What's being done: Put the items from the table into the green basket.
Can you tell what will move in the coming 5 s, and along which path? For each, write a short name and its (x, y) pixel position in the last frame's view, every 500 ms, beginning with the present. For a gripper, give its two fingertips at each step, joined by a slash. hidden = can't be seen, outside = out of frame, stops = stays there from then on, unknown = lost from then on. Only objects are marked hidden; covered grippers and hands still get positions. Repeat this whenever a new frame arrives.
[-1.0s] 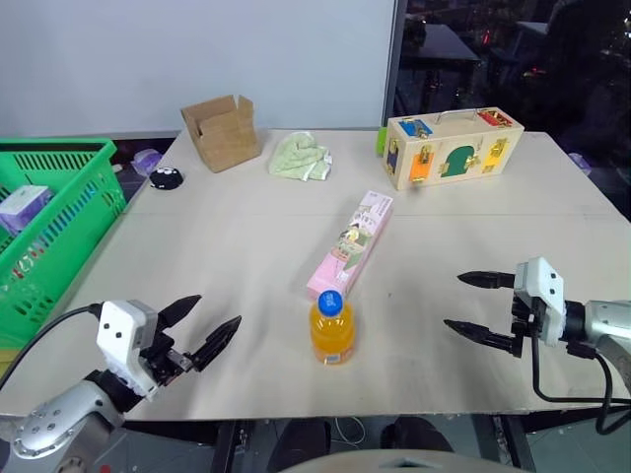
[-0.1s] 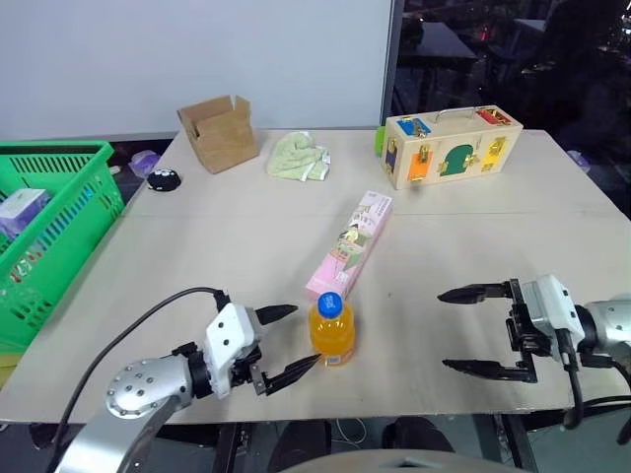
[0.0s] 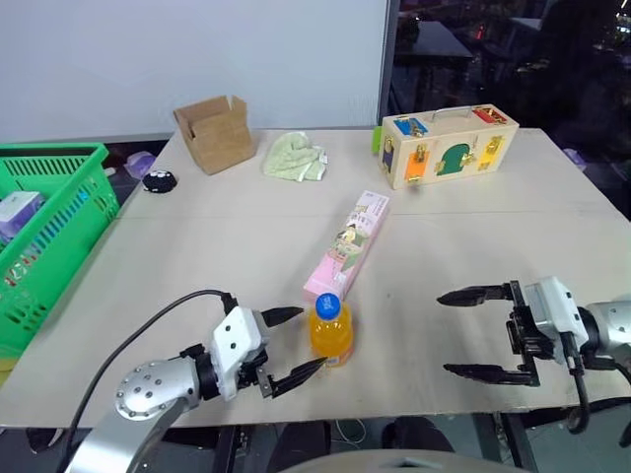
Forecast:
orange drink bottle with blue cap: (330, 331) (354, 312) (394, 301) (389, 301) (368, 301) (363, 291) (216, 201) (27, 141) (2, 217) (26, 270) (12, 280)
long pink box: (347, 248) (341, 250) (350, 250) (340, 252) (317, 256) (313, 256) (346, 251) (360, 248) (362, 249) (360, 248) (348, 249)
purple and white package: (17, 216) (9, 221) (23, 211) (7, 220) hidden hidden (30, 196) hidden (34, 188) (22, 193) (13, 204)
left gripper: (305, 309)/(328, 358) (329, 308)/(340, 329) (314, 291)/(331, 317) (357, 263)/(377, 300) (369, 281)/(389, 309) (358, 280)/(379, 308) (214, 205)/(246, 214) (26, 136)/(67, 132) outside outside (296, 198)/(327, 209)
right gripper: (436, 300)/(443, 367) (426, 291)/(429, 357) (414, 271)/(411, 326) (435, 279)/(425, 330) (443, 285)/(427, 336) (443, 283)/(425, 333) (408, 237)/(390, 284) (357, 200)/(339, 247) (303, 178)/(283, 233) (309, 182)/(292, 239) (414, 227)/(392, 265)

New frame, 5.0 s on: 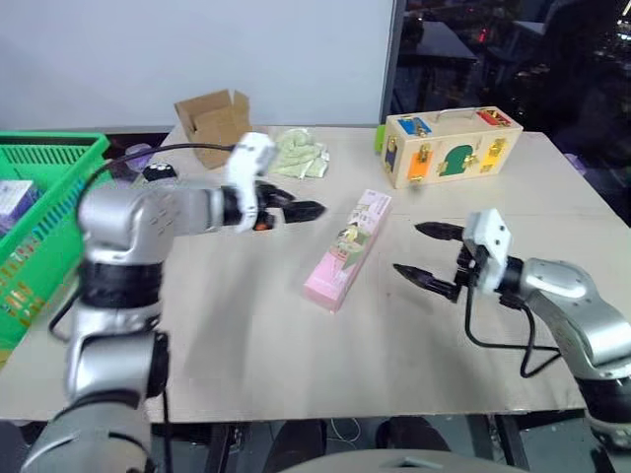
orange drink bottle with blue cap: (12, 280) hidden hidden hidden hidden hidden (38, 261) (69, 251) (47, 262) (45, 270) (46, 272)
long pink box: (348, 249) (317, 256) (310, 256) (296, 249) (295, 252) (257, 240) (176, 239) (53, 178) (10, 223) (10, 229) (13, 234)
purple and white package: (13, 204) hidden hidden hidden hidden hidden (43, 196) (80, 176) (54, 181) (50, 188) (51, 193)
left gripper: (296, 198)/(327, 209) (321, 230)/(353, 247) (317, 205)/(347, 225) (294, 232)/(327, 247) (291, 233)/(324, 246) (248, 220)/(282, 229) (161, 225)/(200, 227) (47, 181)/(87, 177) outside (227, 209)/(268, 222) (246, 227)/(285, 240)
right gripper: (414, 227)/(392, 265) (437, 236)/(408, 273) (437, 243)/(409, 281) (434, 244)/(406, 283) (424, 237)/(398, 278) (364, 217)/(344, 264) (301, 209)/(288, 261) (262, 190)/(248, 247) (258, 182)/(239, 236) (332, 199)/(313, 244) (389, 218)/(366, 252)

